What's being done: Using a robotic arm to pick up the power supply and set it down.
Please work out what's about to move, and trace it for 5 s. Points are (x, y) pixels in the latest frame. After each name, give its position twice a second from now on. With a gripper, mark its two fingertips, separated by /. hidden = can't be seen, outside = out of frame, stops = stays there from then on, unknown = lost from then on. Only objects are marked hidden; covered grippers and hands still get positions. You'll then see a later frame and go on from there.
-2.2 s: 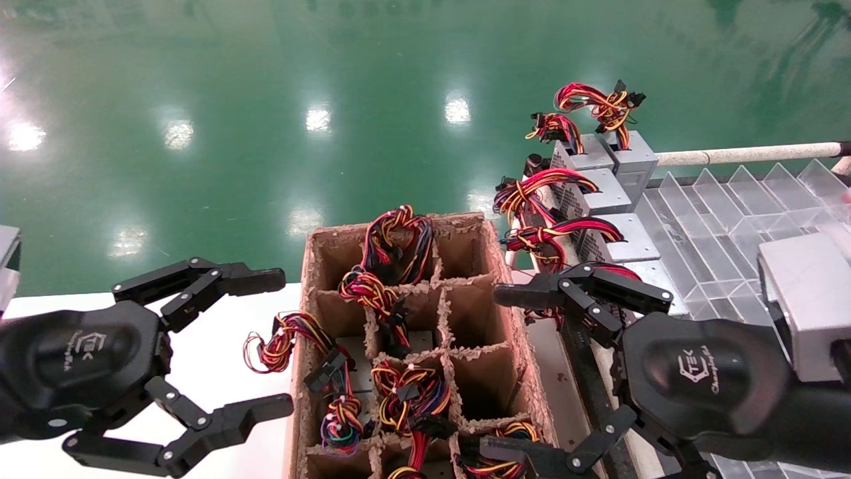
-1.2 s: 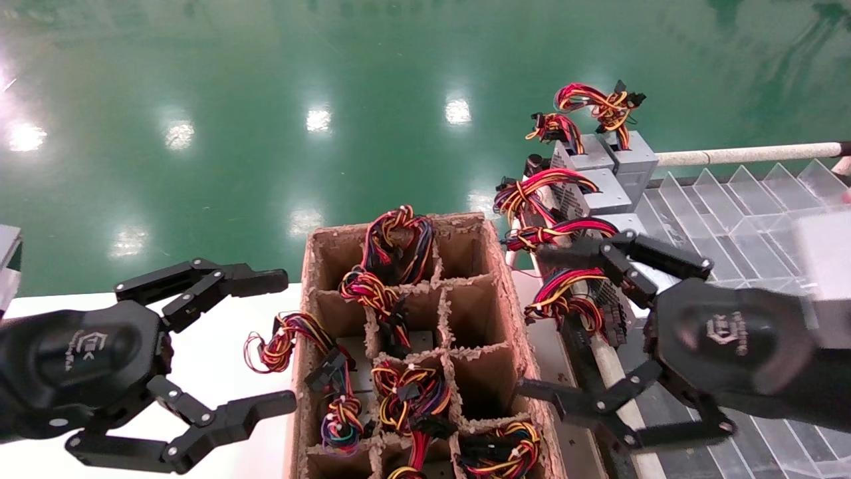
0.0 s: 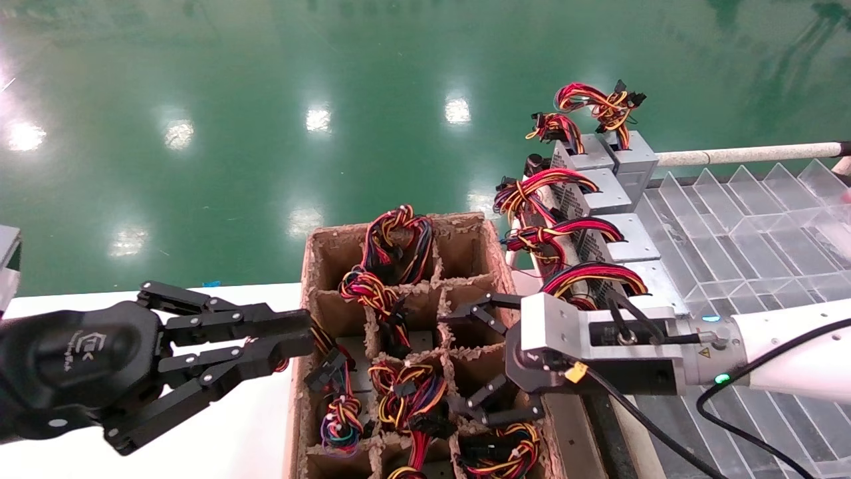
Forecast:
grey power supply with coloured cables: (411, 398) (411, 398) (411, 398) (409, 383) (419, 327) (449, 222) (553, 104) (650, 111) (656, 134) (663, 156) (666, 174)
robot's right gripper: (458, 409)/(461, 343) (448, 393)/(451, 351) (437, 394)/(438, 379) (425, 344)/(426, 340) (430, 240)/(431, 236) (485, 87)/(487, 83) outside outside (806, 33)/(809, 29) (770, 82)/(772, 79) (701, 83)/(703, 80)

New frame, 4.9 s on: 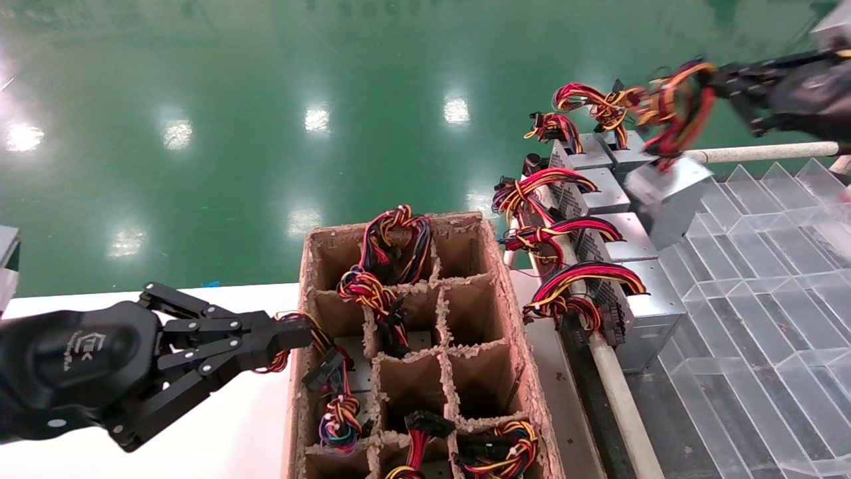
grey power supply with coloured cables: (668, 174) (662, 174) (657, 173) (653, 175) (655, 181) (656, 185) (655, 189) (652, 191) stops
robot's right gripper: (713, 85)/(716, 82) (679, 79)/(681, 76) (674, 101)/(676, 99) (675, 99)/(677, 97) (675, 111)/(678, 108) (668, 118)/(681, 106) (680, 118)/(711, 85) (682, 151)/(720, 104) (659, 164)/(691, 108) (625, 175)/(655, 117) (588, 208)/(614, 148)

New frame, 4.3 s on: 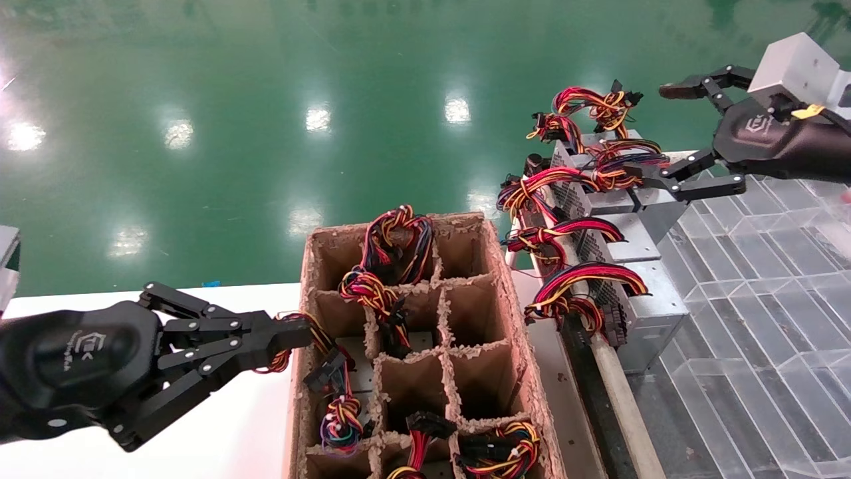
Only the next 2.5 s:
robot's left gripper: (311, 331)/(310, 325) (311, 331)/(310, 325) (311, 334)/(310, 322) (309, 353)/(305, 306) (299, 382)/(292, 286) (289, 398)/(282, 277)
robot's right gripper: (641, 168)/(671, 110) (603, 192)/(631, 133) (565, 241)/(589, 177) (531, 344)/(544, 257) (515, 478)/(515, 347) (516, 467)/(516, 340)

